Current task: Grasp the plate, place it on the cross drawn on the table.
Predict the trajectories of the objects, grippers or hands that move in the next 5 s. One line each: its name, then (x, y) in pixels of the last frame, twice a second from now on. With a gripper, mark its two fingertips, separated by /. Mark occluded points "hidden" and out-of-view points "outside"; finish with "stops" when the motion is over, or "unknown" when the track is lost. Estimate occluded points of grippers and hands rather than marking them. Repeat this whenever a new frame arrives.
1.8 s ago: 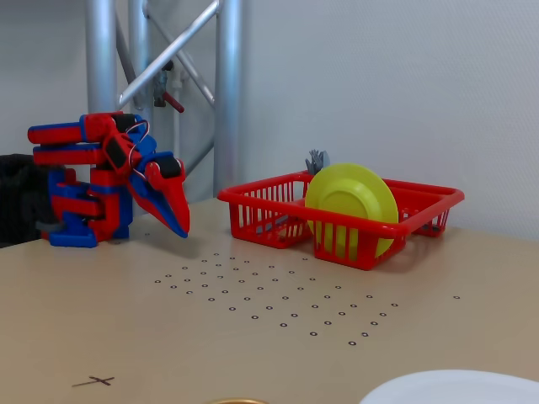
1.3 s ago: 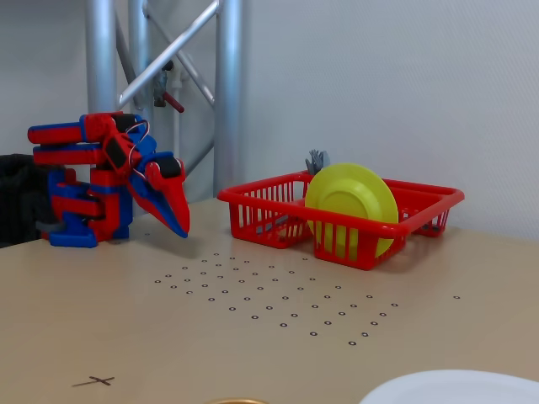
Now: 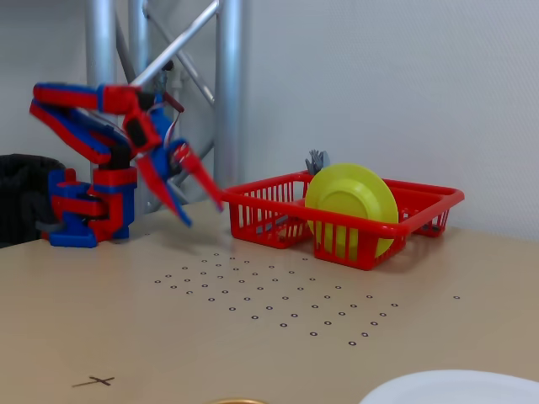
yellow-green plate: (351, 213) (351, 213) (351, 213) (351, 213) (352, 212) (352, 210) (351, 209) (352, 203) (366, 174) (346, 108) (282, 95)
red dish rack: (339, 215) (339, 215) (339, 215) (339, 215) (339, 215) (324, 213) (314, 212) stops
gripper: (201, 222)/(222, 212) (256, 168)/(272, 160) (304, 180)/(314, 173) (324, 204)/(331, 196) (337, 219)/(342, 212) (338, 214)/(339, 214) (338, 214)/(339, 214) (339, 207)/(339, 207) (356, 178)/(356, 177) (345, 102)/(345, 102) (260, 77)/(260, 77)

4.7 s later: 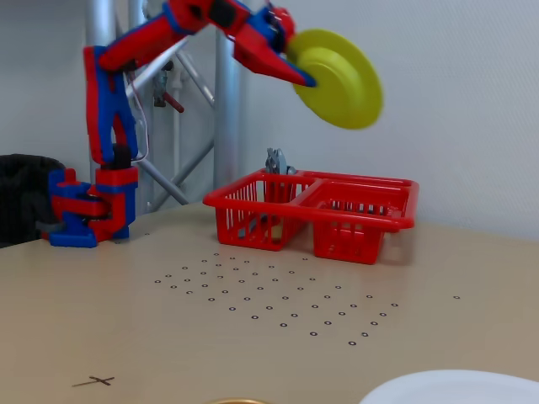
yellow-green plate: (334, 79) (247, 105) (162, 158) (122, 267) (113, 317) (107, 351) (109, 356) stops
gripper: (314, 89)/(315, 89) (232, 79)/(232, 78) (159, 168)/(160, 167) (122, 262)/(122, 262) (91, 304)/(92, 304) (75, 348)/(99, 346) (77, 303)/(108, 297) (216, 211)/(221, 205) (241, 143)/(242, 142) (213, 176)/(213, 176) (199, 210)/(199, 210)

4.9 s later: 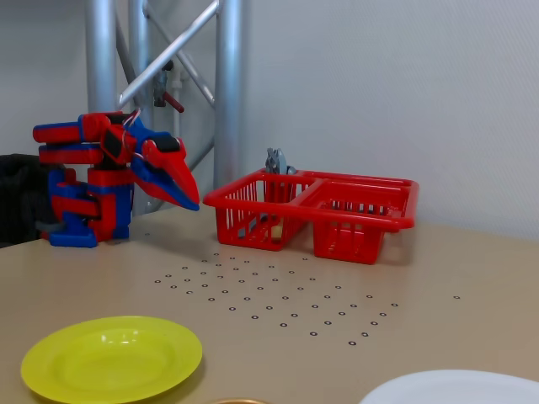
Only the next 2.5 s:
gripper: (200, 207)/(200, 206) (183, 235)/(183, 235) (183, 237)/(183, 237) (184, 237)/(186, 236) stops

